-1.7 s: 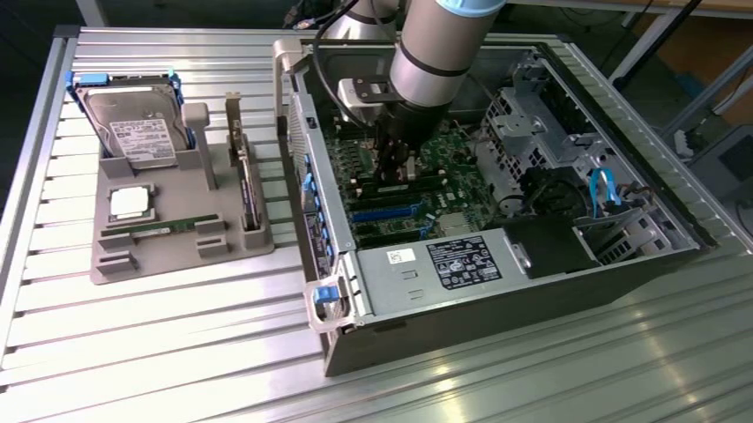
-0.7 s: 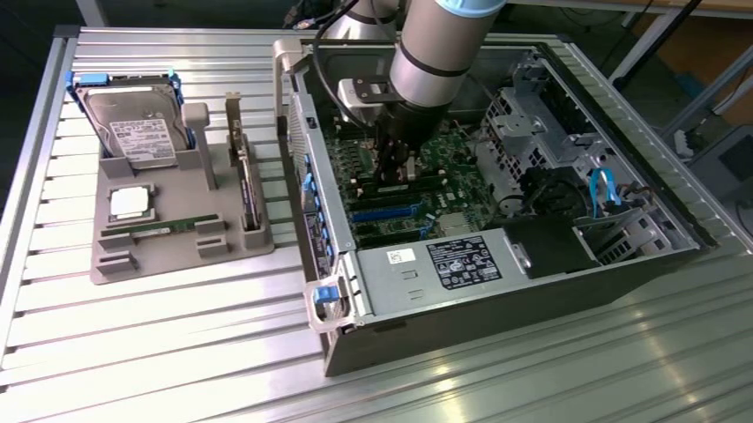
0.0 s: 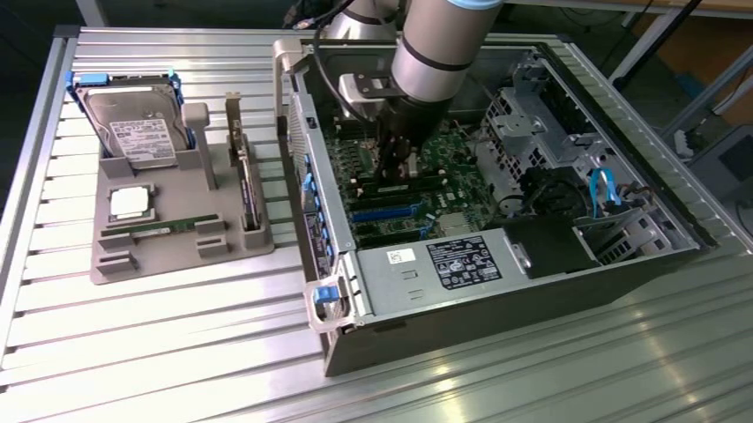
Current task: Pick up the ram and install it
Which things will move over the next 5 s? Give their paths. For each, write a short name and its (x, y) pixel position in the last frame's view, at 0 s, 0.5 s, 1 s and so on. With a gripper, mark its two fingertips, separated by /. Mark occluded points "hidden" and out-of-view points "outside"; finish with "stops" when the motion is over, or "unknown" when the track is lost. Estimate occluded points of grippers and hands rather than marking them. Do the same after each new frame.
black robot gripper: (384, 179)/(389, 177) (385, 173)/(391, 172) (387, 167)/(392, 166) (388, 159)/(394, 159) (390, 152)/(396, 152) (391, 147)/(397, 147) (392, 143)/(398, 143) (393, 140)/(399, 141) (396, 140)/(402, 141) (404, 139)/(409, 140) (412, 137)/(418, 138)

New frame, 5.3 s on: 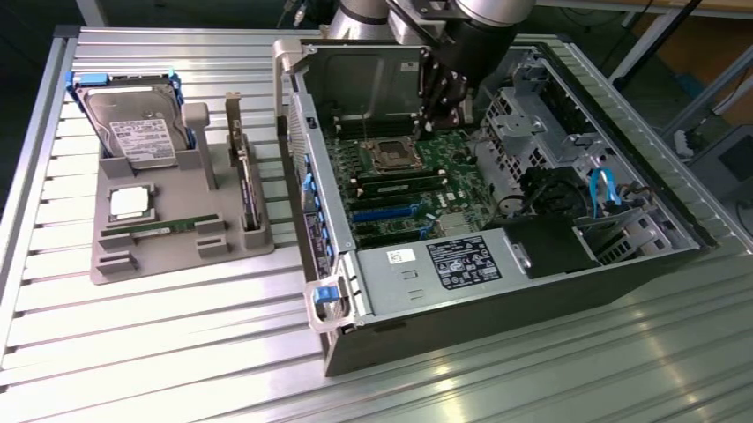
black robot gripper: (418, 136)/(424, 137) (422, 136)/(428, 137) (426, 136)/(432, 137) (429, 136)/(435, 137) stops

